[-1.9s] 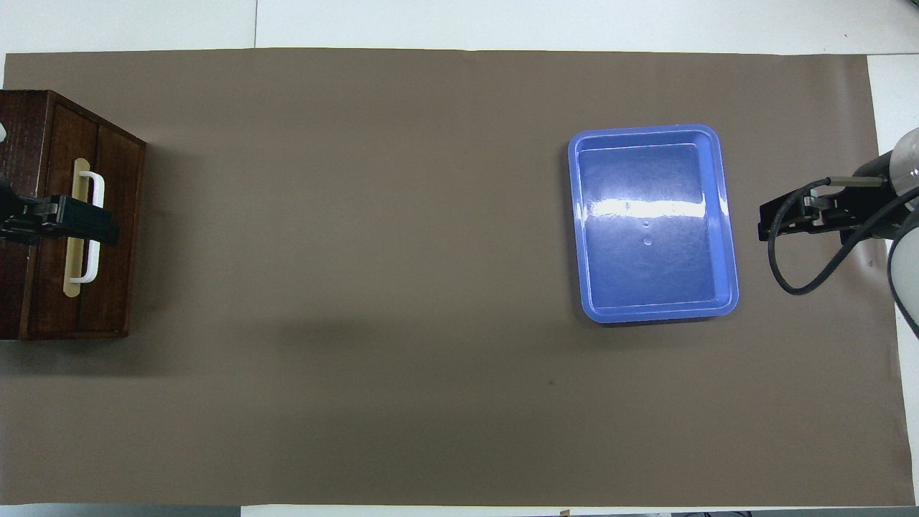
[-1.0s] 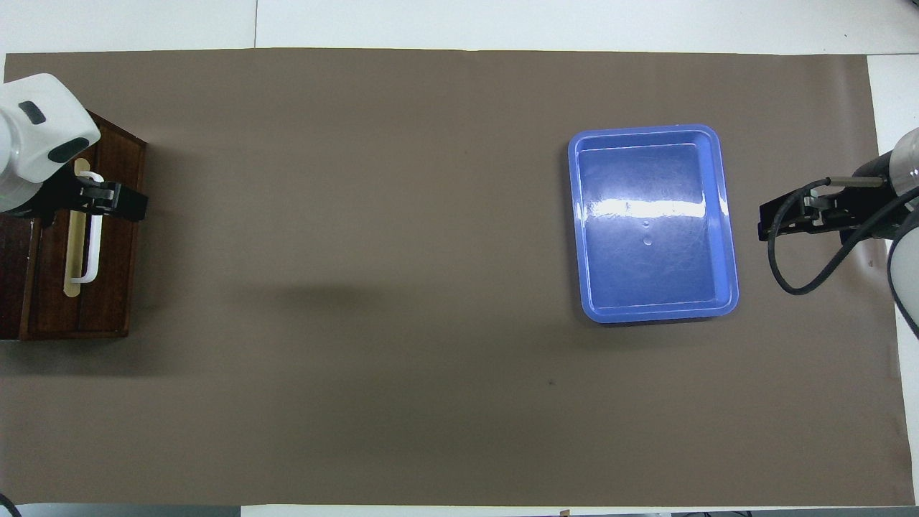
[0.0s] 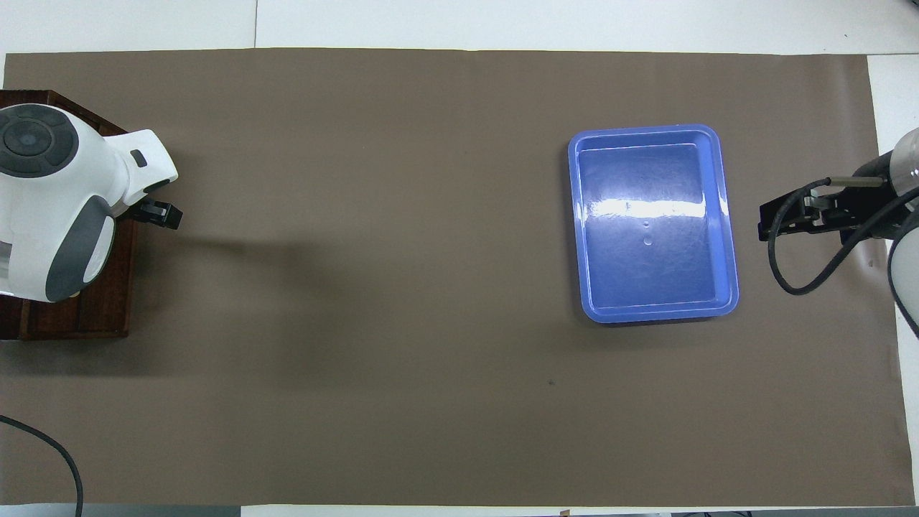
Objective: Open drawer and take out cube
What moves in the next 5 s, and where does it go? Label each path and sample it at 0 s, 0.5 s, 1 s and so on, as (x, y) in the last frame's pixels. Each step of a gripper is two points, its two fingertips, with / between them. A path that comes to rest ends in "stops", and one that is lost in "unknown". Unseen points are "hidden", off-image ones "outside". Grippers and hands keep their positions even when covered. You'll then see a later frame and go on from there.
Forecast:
wooden drawer with white handle: (63, 221) (63, 221) (65, 221) (77, 221) (95, 221) (110, 221) stops
robot's left gripper: (157, 217)/(92, 199) (146, 219)/(81, 203) (153, 218)/(88, 206) (190, 210)/(126, 206) (229, 206)/(167, 208) (257, 208)/(198, 213) (265, 200)/(204, 212) (189, 164)/(129, 202) (85, 158)/(60, 220) (95, 194)/(87, 255) (104, 213)/(96, 272)
robot's right gripper: (842, 235)/(765, 232) (842, 235)/(765, 232) (842, 235)/(765, 232) (842, 235)/(765, 232) (870, 229)/(793, 221) (855, 207)/(784, 181) (685, 185)/(650, 128) (584, 200)/(571, 138) (552, 203)/(539, 141) (535, 212)/(519, 151) (537, 217)/(521, 157)

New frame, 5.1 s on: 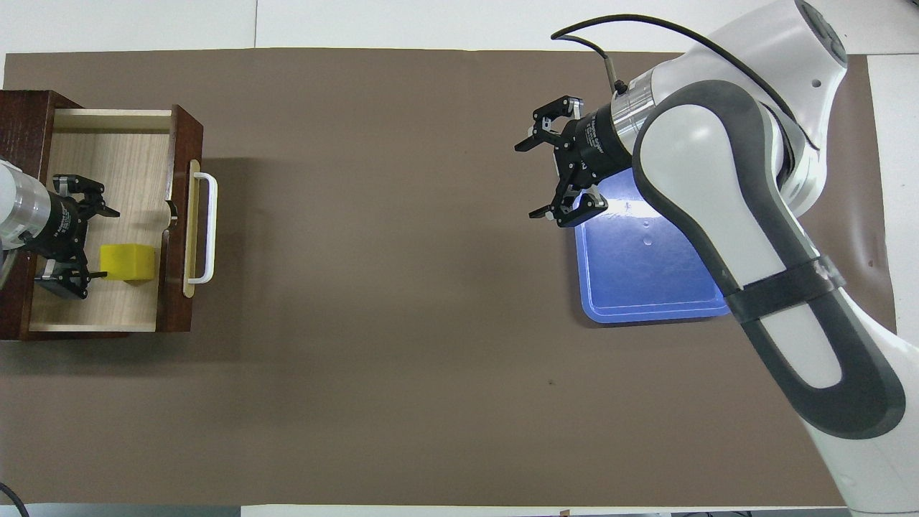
yellow cube: (129, 260) (129, 260) (129, 260) (129, 260) (129, 256) (131, 233) (135, 190) (299, 209) (374, 207) stops
robot's left gripper: (105, 214)/(97, 273) (99, 202)/(92, 262) (98, 214)/(90, 273) (108, 227)/(100, 285) (111, 233)/(108, 273) (105, 226)/(106, 260) (103, 173)/(108, 212) (277, 192)/(284, 229) (353, 194)/(365, 228) (352, 190)/(365, 224) (359, 194)/(371, 229)
robot's right gripper: (533, 213)/(519, 152) (519, 200)/(514, 138) (494, 218)/(486, 157) (491, 219)/(484, 158) (496, 216)/(489, 155) (503, 214)/(496, 152) (504, 213)/(496, 151) (516, 213)/(506, 151) (509, 217)/(499, 156) (486, 231)/(473, 169) (445, 238)/(428, 176)

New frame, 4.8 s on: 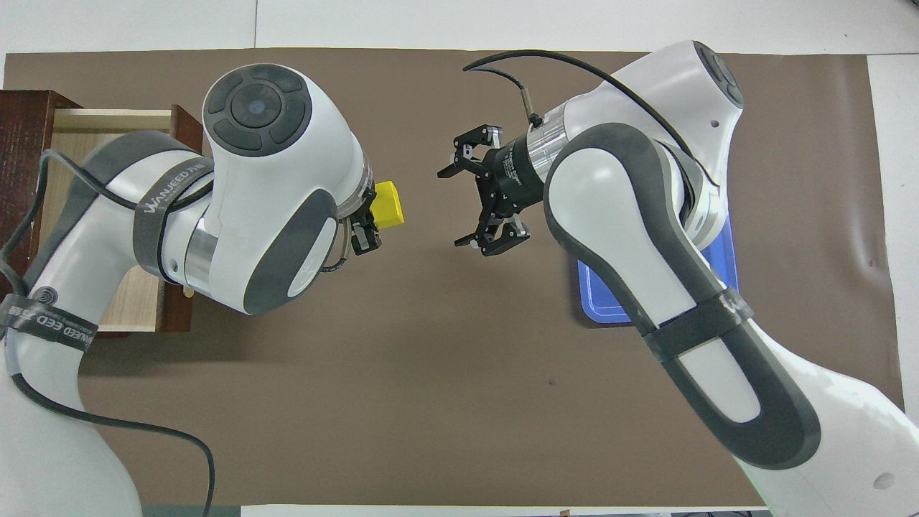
wooden drawer with white handle: (115, 221) (115, 221) (115, 221) (115, 221) (115, 221) (115, 221) (115, 221) (115, 221) (115, 221) (109, 221) (89, 220)
yellow cube: (379, 205) (385, 209) (389, 209) (389, 208) (390, 208) (391, 208) (423, 187) (518, 159) (620, 156) (636, 171) (627, 181)
robot's left gripper: (354, 192)/(367, 226) (363, 196)/(376, 231) (365, 195)/(377, 230) (366, 194)/(378, 229) (366, 195)/(378, 229) (366, 195)/(378, 230) (352, 180)/(370, 237) (269, 170)/(282, 229) (198, 173)/(202, 231) (178, 182)/(175, 240) (140, 183)/(133, 241)
robot's right gripper: (460, 239)/(444, 177) (436, 224)/(420, 162) (418, 228)/(404, 168) (406, 237)/(391, 178) (405, 229)/(394, 186) (403, 224)/(394, 188) (410, 218)/(402, 182) (543, 159)/(537, 124) (644, 170)/(640, 138) (643, 185)/(640, 155) (634, 194)/(629, 166)

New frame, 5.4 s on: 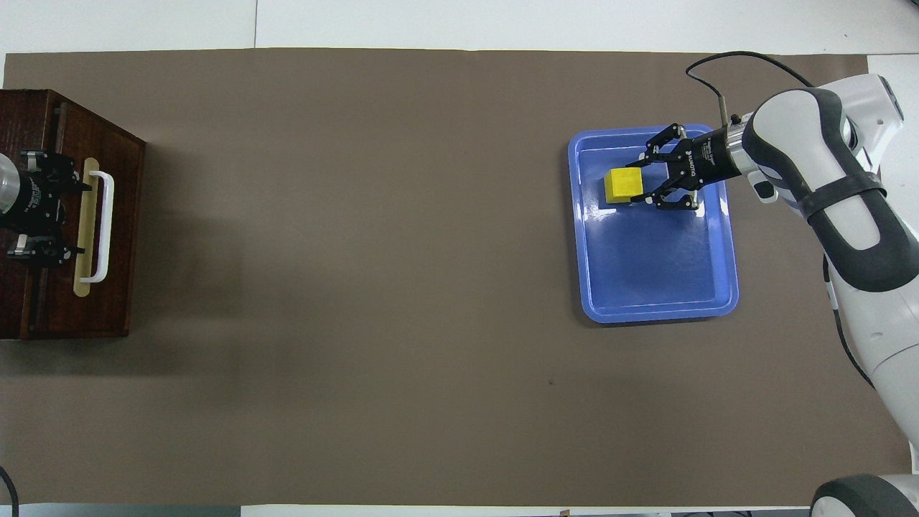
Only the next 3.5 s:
robot's left gripper: (77, 188)/(72, 246) (65, 189)/(60, 248) (79, 187)/(54, 247) (107, 203)/(55, 260) (126, 245)/(53, 273) (116, 256)/(38, 271) (136, 264)/(61, 273) (133, 263)/(57, 271)
robot's right gripper: (631, 198)/(626, 169) (638, 206)/(629, 157) (692, 202)/(674, 146) (771, 230)/(725, 174) (868, 252)/(788, 240) (884, 221)/(803, 228) (865, 226)/(789, 233) (862, 238)/(786, 241)

